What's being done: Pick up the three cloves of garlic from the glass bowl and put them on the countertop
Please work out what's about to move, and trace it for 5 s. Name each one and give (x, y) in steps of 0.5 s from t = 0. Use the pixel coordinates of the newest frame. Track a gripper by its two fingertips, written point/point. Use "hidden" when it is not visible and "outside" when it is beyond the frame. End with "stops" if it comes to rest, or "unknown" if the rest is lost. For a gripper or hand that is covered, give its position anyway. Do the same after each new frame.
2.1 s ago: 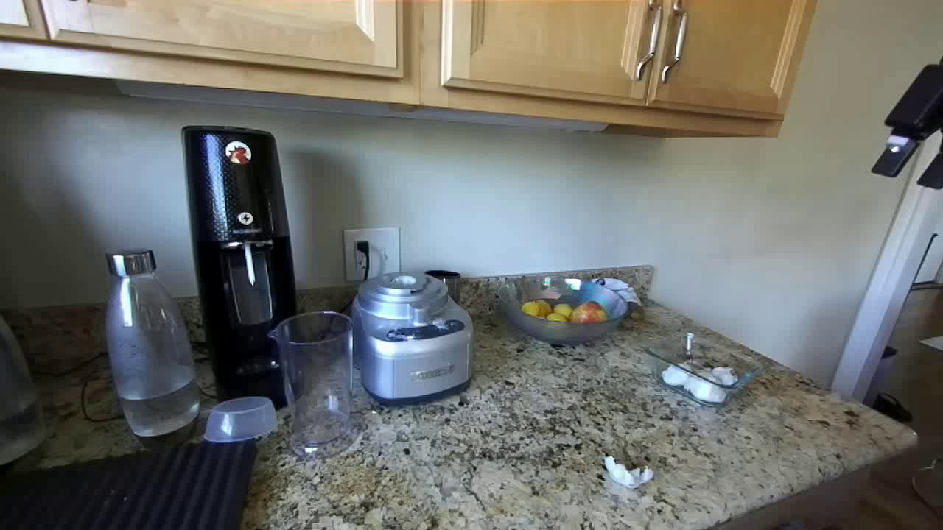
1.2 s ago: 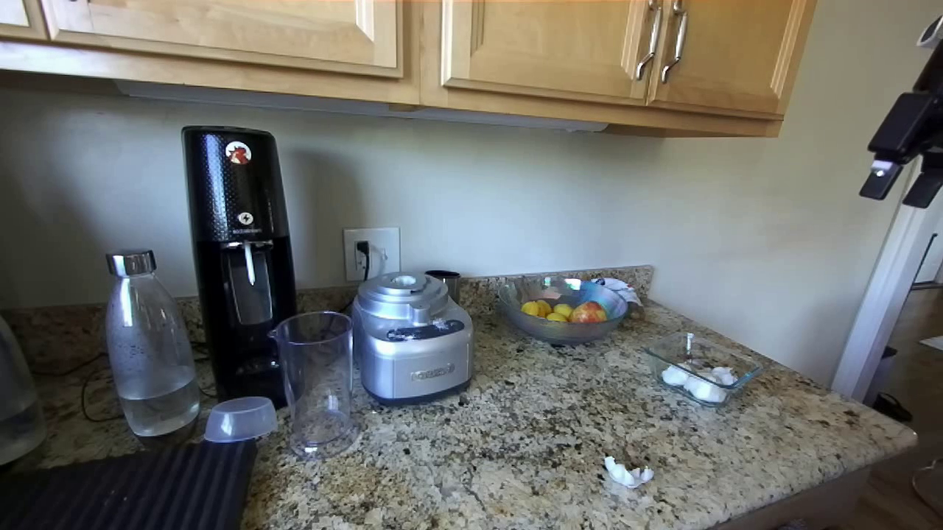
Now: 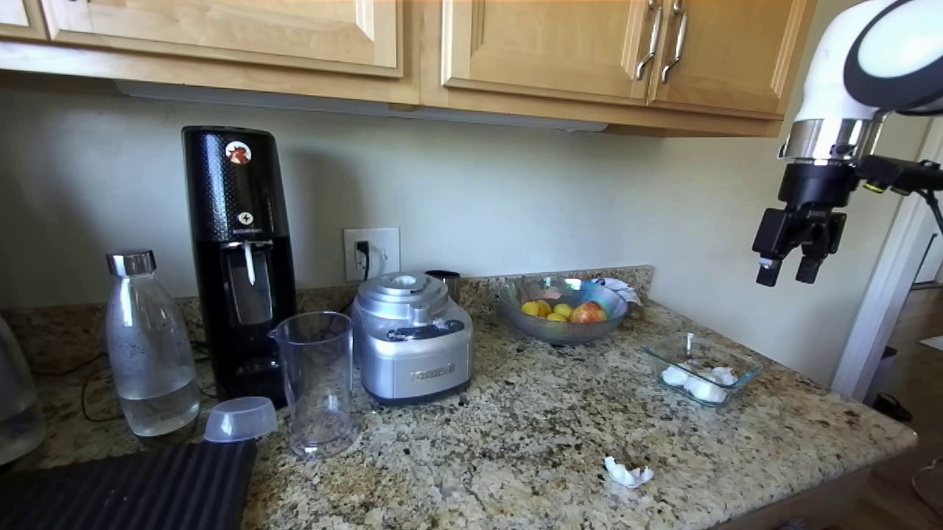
gripper: (802, 281)/(767, 284) (789, 279)/(754, 282) (754, 298)/(723, 305) (731, 322)/(702, 331) (723, 337)/(700, 350) (726, 350)/(699, 362) (737, 357)/(700, 364) (743, 368)/(700, 372) (745, 374)/(701, 377) (745, 368)/(700, 368) (751, 367)/(704, 365)

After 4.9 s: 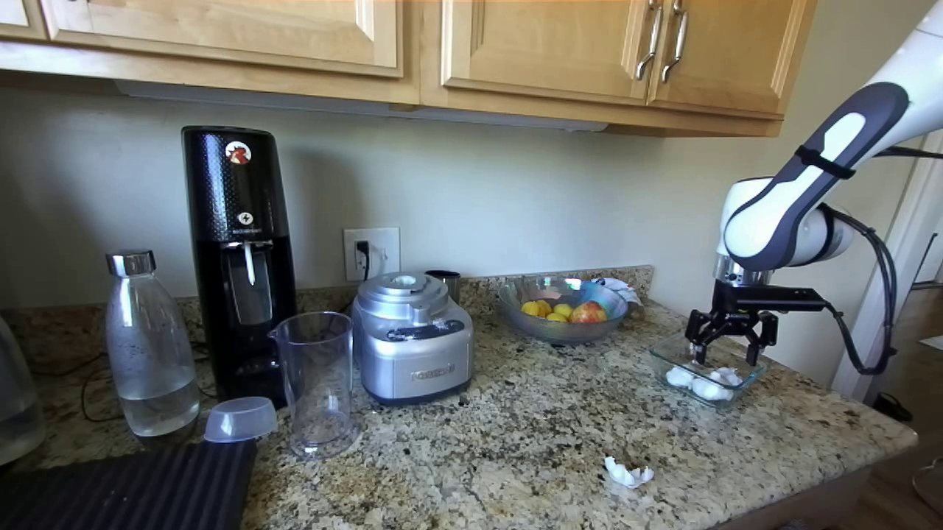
white garlic bulb: (726, 378) (726, 378) (726, 378) (729, 380) (726, 377) (721, 375) (712, 344) (692, 305) (659, 320) (634, 364) (613, 388)
gripper: (749, 364)/(703, 363) (751, 373)/(704, 371) (749, 376)/(704, 375) (744, 379)/(705, 378) (747, 387)/(707, 386) (728, 382)/(707, 381) (716, 350)/(695, 348) (701, 305)/(681, 304) (658, 322)/(640, 322) (631, 365)/(616, 371) (617, 377)/(601, 387)

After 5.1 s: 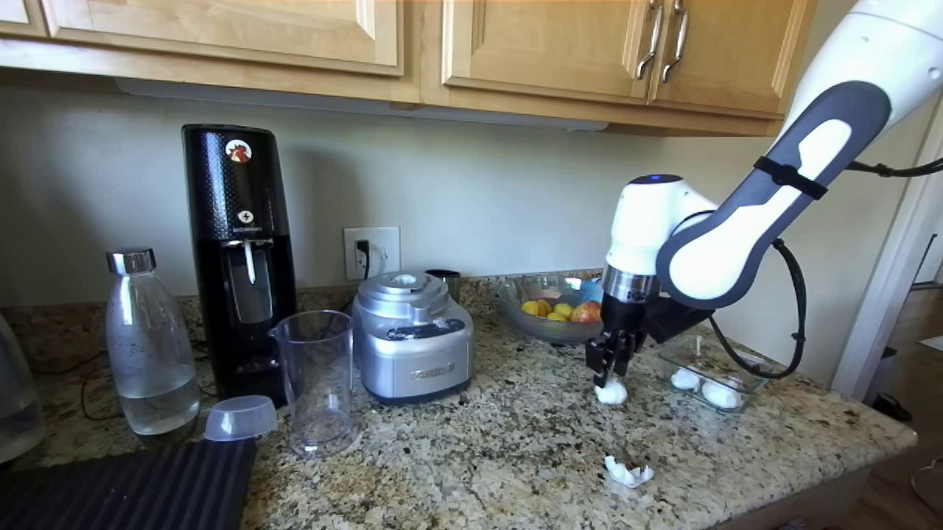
gripper: (617, 375)/(599, 385) (630, 325)/(596, 335) (680, 288)/(642, 292) (726, 313)/(686, 317) (731, 339)/(689, 341) (729, 357)/(686, 356) (726, 364)/(682, 362) (723, 372)/(679, 371) (723, 377)/(681, 376) (716, 376)/(689, 375) (726, 375)/(685, 373)

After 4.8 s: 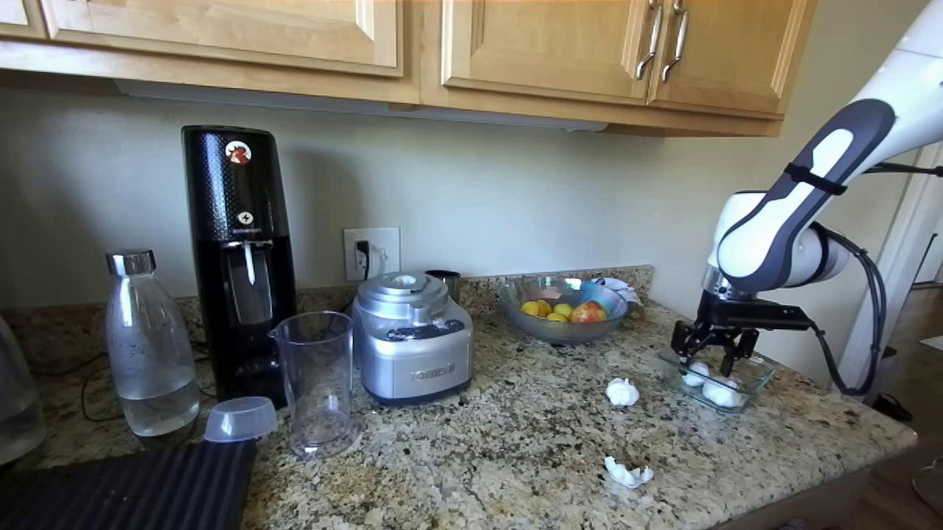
ragged white garlic bulb: (697, 374) (702, 374) (705, 365) (708, 355) (709, 335) (674, 313) (625, 348) (604, 387) (597, 402) stops
gripper: (723, 374)/(686, 373) (723, 379)/(691, 378) (715, 381)/(697, 380) (715, 373)/(698, 373) (716, 343)/(699, 343) (683, 320)/(668, 321) (631, 353)/(619, 357) (612, 395)/(601, 402) (605, 404)/(591, 414) (624, 353)/(598, 369) (672, 302)/(644, 313)

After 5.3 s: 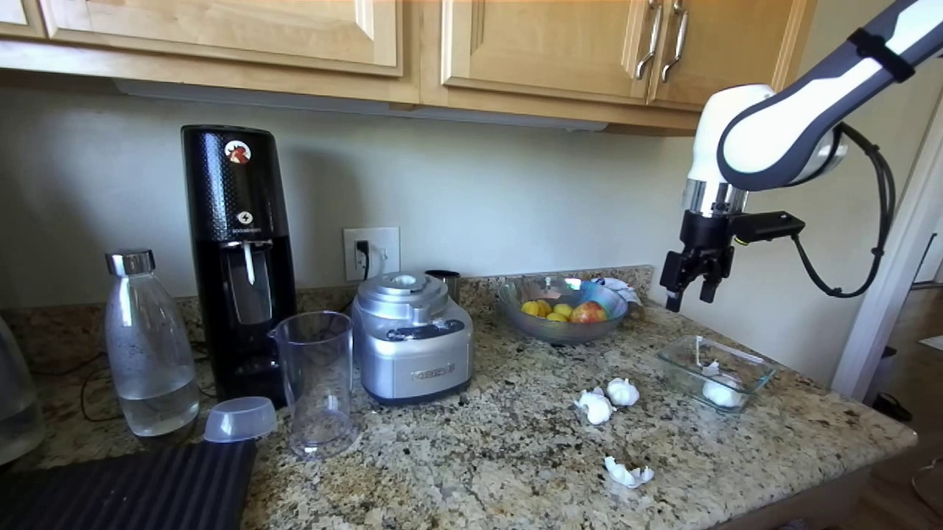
gripper: (705, 302)/(675, 310) (747, 323)/(709, 328) (757, 349)/(716, 354) (757, 363)/(723, 372) (745, 365)/(722, 375) (743, 370)/(730, 385) (743, 374)/(734, 390) (737, 378)/(727, 395) (731, 376)/(721, 395) (730, 363)/(719, 382) (736, 368)/(721, 386)

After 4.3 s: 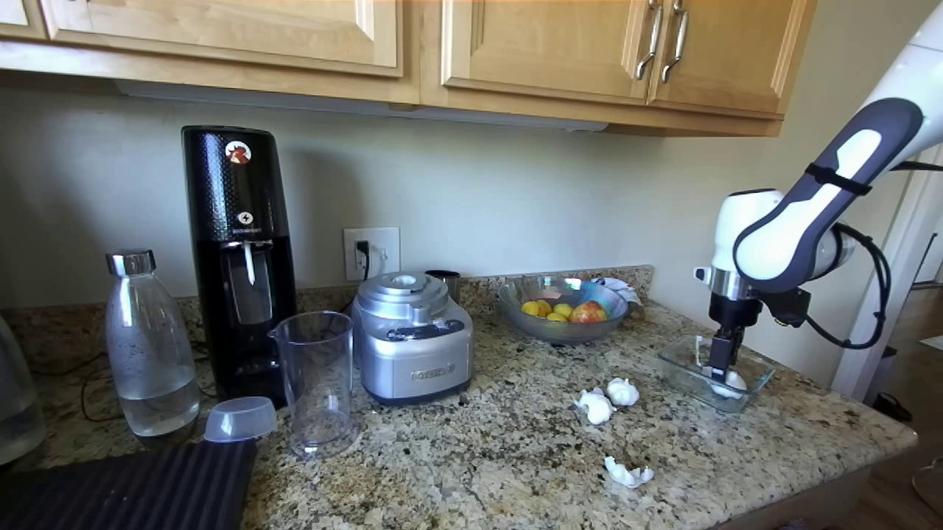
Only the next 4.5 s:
large white garlic bulb: (726, 384) (730, 383) (733, 382) (734, 381) (716, 342) (682, 313) (667, 342) (654, 376) (641, 409) (639, 413)
gripper: (729, 365)/(719, 384) (735, 365)/(720, 384) (736, 376)/(723, 390) (735, 378)/(723, 390) (717, 338)/(704, 348) (685, 307)/(668, 316) (652, 338)/(635, 348) (645, 383)/(630, 396) (645, 395)/(627, 411) (649, 344)/(624, 359)

